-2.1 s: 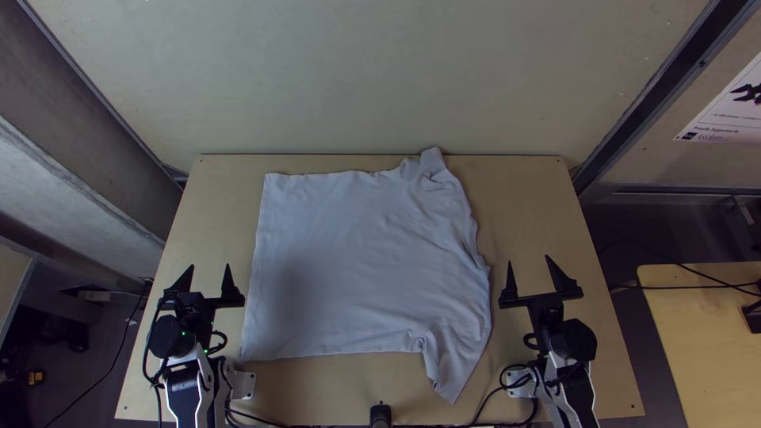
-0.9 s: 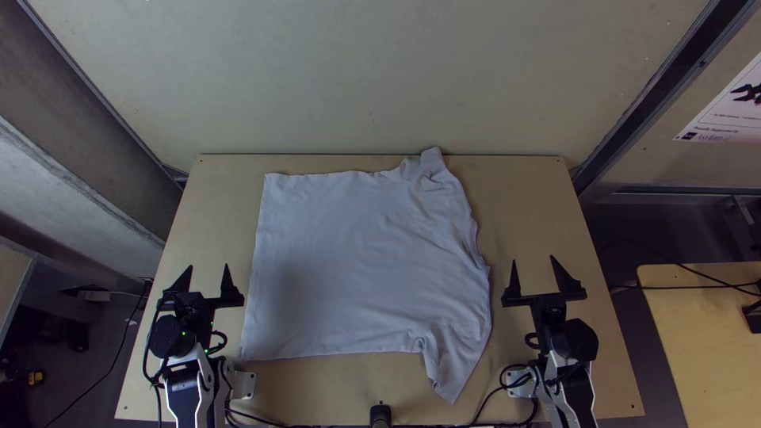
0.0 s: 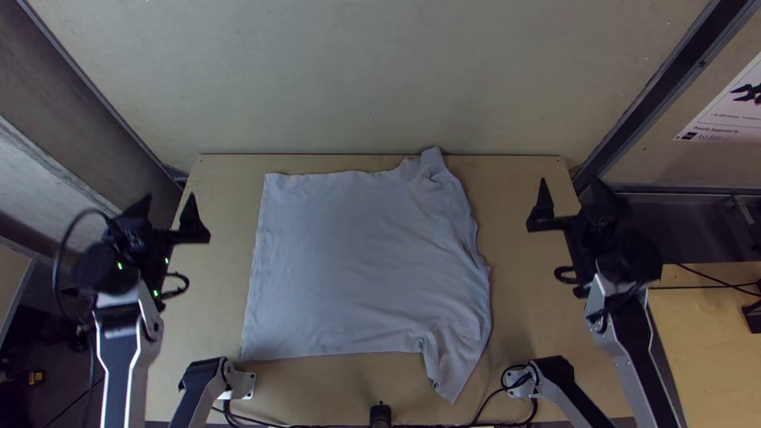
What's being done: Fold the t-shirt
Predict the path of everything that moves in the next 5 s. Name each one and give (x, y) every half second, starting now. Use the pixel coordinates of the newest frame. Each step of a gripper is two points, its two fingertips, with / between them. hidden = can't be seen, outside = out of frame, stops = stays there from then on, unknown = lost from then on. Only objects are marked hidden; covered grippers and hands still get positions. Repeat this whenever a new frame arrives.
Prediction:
robot's left gripper: (155, 191)/(202, 191) (171, 137)/(213, 138) (213, 140)/(248, 140) (240, 166)/(269, 165) (249, 175)/(277, 175) (251, 176)/(279, 175) (251, 177)/(278, 176) (250, 177)/(278, 177) (246, 171)/(274, 169) stops
robot's right gripper: (538, 174)/(587, 169) (523, 111)/(569, 108) (484, 111)/(521, 111) (468, 129)/(498, 134) (461, 131)/(490, 136) (447, 144)/(475, 147) (433, 166)/(460, 168) (434, 167)/(460, 170) (442, 156)/(468, 160) (449, 150)/(476, 155) (456, 150)/(484, 155)

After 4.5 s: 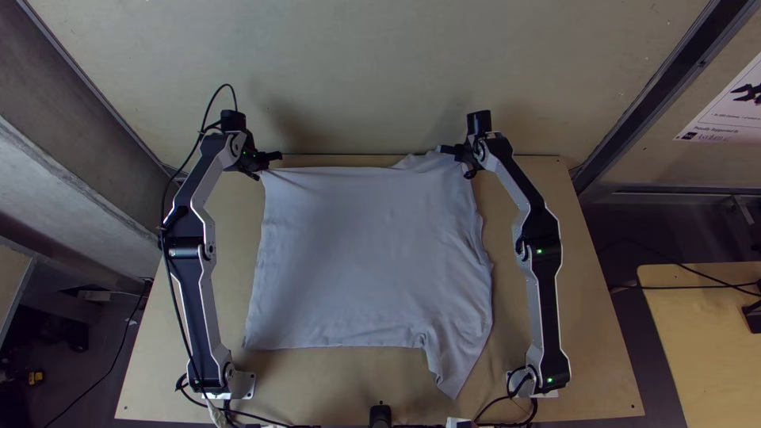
light grey t-shirt: (372, 260) (373, 262) (373, 263) (373, 271) (373, 277) stops
robot's left gripper: (247, 168)/(275, 163) (245, 170)/(273, 164) (239, 176)/(268, 170) (242, 194)/(271, 188) (240, 211)/(270, 206) (247, 234)/(276, 230) (229, 226)/(260, 223) (228, 282)/(262, 285) (224, 325)/(256, 336) (227, 330)/(258, 343) (230, 328)/(259, 344)
robot's right gripper: (449, 150)/(476, 155) (456, 150)/(484, 155) (460, 166)/(488, 170) (462, 186)/(492, 189) (463, 212)/(493, 215) (469, 228)/(499, 231) (496, 229)/(530, 234) (493, 269)/(530, 269) (489, 293)/(525, 292) (488, 295)/(524, 294) (484, 310)/(520, 311)

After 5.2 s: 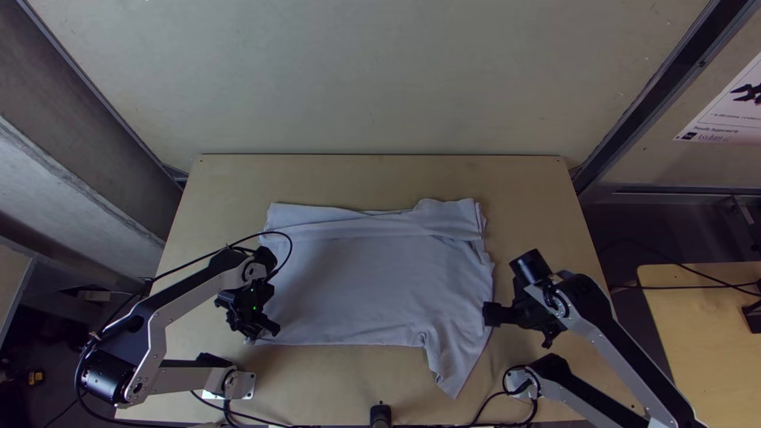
light grey t-shirt: (373, 281) (373, 281) (374, 280) (374, 279) (375, 278) (375, 265) (376, 252) (376, 244) (376, 238) stops
robot's left gripper: (235, 330)/(263, 345) (235, 329)/(264, 344) (238, 328)/(266, 342) (237, 327)/(266, 341) (237, 320)/(267, 334) (242, 298)/(242, 298) (245, 273)/(245, 273) (248, 250)/(248, 250) (258, 223)/(258, 223) (254, 215)/(280, 214) (239, 222)/(259, 212)
robot's right gripper: (484, 320)/(519, 322) (468, 345)/(502, 348) (457, 359)/(490, 358) (456, 362)/(490, 357) (451, 342)/(484, 338) (467, 317)/(501, 318) (472, 275)/(505, 279) (477, 234)/(509, 240) (469, 210)/(498, 215) (485, 199)/(514, 205) (521, 166)/(555, 173)

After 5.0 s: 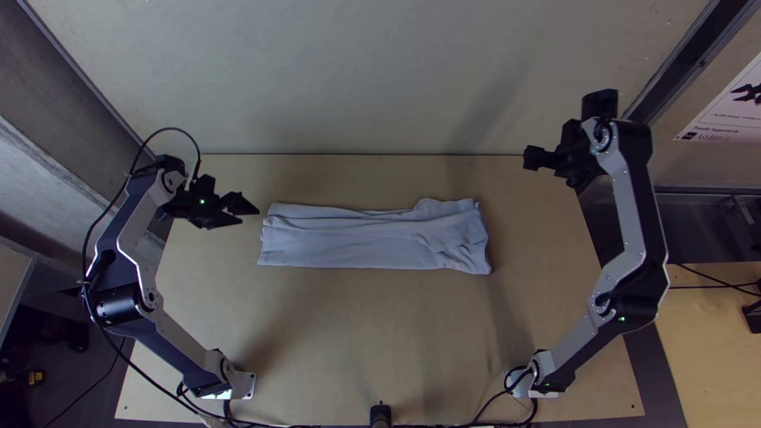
light grey t-shirt: (376, 238) (376, 238) (377, 238) (382, 237) (371, 237) (302, 238) (279, 236) (301, 236) (320, 236) (329, 237) (331, 237)
robot's left gripper: (239, 222)/(259, 212) (244, 236)/(260, 225) (272, 237)/(288, 228) (309, 235)/(331, 231) (290, 235)/(316, 232) (209, 233)/(240, 234) (187, 211)/(222, 224) (240, 203)/(271, 222) (297, 208)/(323, 228) (371, 216)/(401, 222) (361, 210)/(391, 214)
robot's right gripper: (521, 166)/(555, 173) (537, 162)/(574, 170) (527, 178)/(563, 186) (522, 190)/(557, 197) (520, 199)/(555, 206) (517, 199)/(551, 207) (517, 203)/(551, 212) (533, 207)/(567, 219) (534, 214)/(568, 226) (514, 229)/(548, 237) (515, 218)/(549, 225)

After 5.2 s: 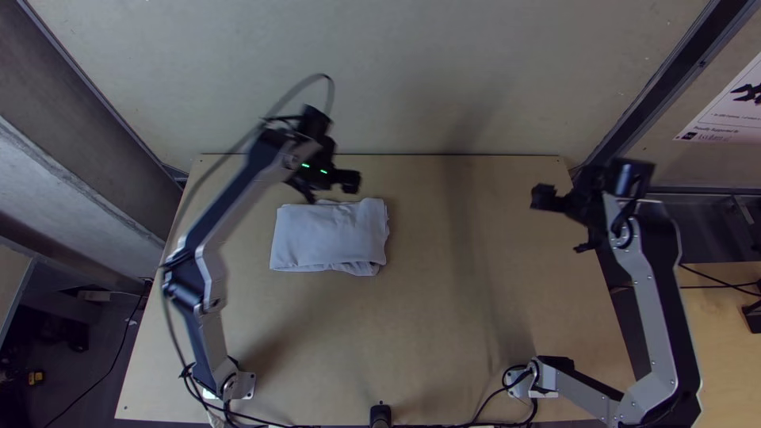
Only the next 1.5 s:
robot's left gripper: (327, 187)/(359, 190) (216, 156)/(255, 158) (147, 182)/(200, 189) (168, 234)/(218, 239)
robot's right gripper: (529, 189)/(565, 195) (590, 134)/(641, 137) (619, 185)/(687, 185) (580, 239)/(639, 240)

